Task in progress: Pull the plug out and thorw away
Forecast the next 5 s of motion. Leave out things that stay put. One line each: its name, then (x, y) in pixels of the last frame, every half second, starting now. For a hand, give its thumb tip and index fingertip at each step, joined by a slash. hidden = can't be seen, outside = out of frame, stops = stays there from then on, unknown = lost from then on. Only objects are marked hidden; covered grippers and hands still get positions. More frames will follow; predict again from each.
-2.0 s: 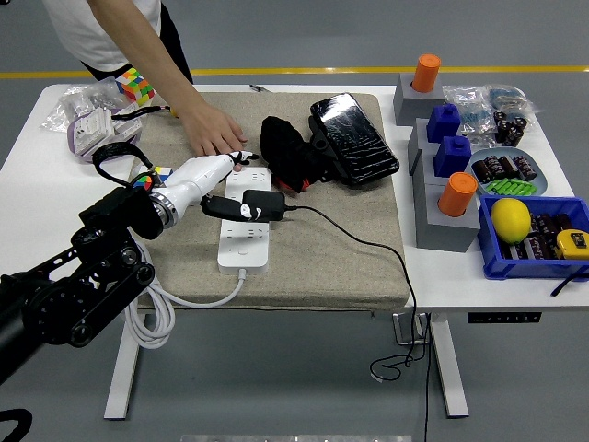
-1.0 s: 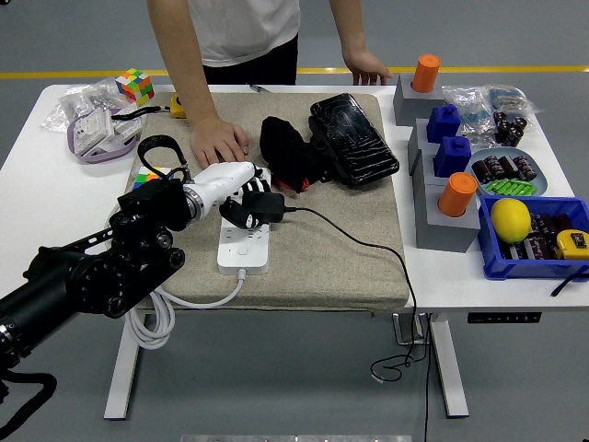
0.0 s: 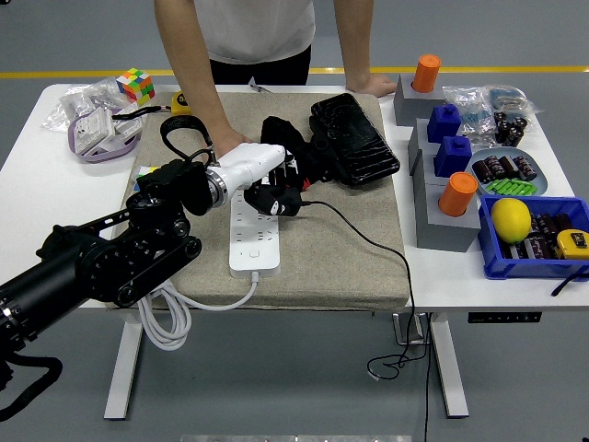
black power adapter plug: (280, 201) (326, 238) (337, 240) stops
white and black robot hand: (288, 210)/(297, 182) (337, 234)/(349, 206) (350, 239)/(354, 211) (297, 238)/(310, 207) (255, 250)/(268, 226) (233, 262)/(247, 248) (239, 261)/(254, 244) (243, 240)/(254, 216) (243, 213)/(239, 156) (246, 202)/(219, 149) (239, 208)/(214, 154)
human hand on the left: (255, 149)/(247, 169) (250, 162)/(248, 178) (250, 162)/(248, 179) (249, 162)/(247, 178) (248, 162)/(247, 179) (249, 162)/(247, 179) (249, 162)/(248, 179) (220, 136)/(219, 151) (76, 5)/(75, 13) outside outside
human hand on the right: (352, 89)/(391, 91) (352, 89)/(390, 91) (352, 89)/(390, 91) (352, 89)/(390, 91) (352, 89)/(390, 91) (352, 89)/(390, 91) (352, 89)/(390, 91) (341, 85)/(375, 87) (287, 61)/(297, 64) (52, 58)/(65, 60) outside

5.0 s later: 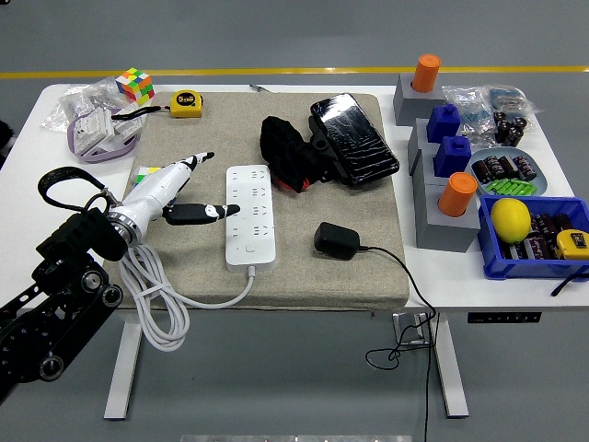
white and black robot hand: (239, 208)/(214, 154) (231, 212)/(204, 158) (228, 216)/(202, 161) (220, 224)/(193, 169) (222, 211)/(195, 153) (221, 202)/(195, 141) (223, 203)/(197, 143) (224, 211)/(200, 150) (226, 214)/(204, 153) stops

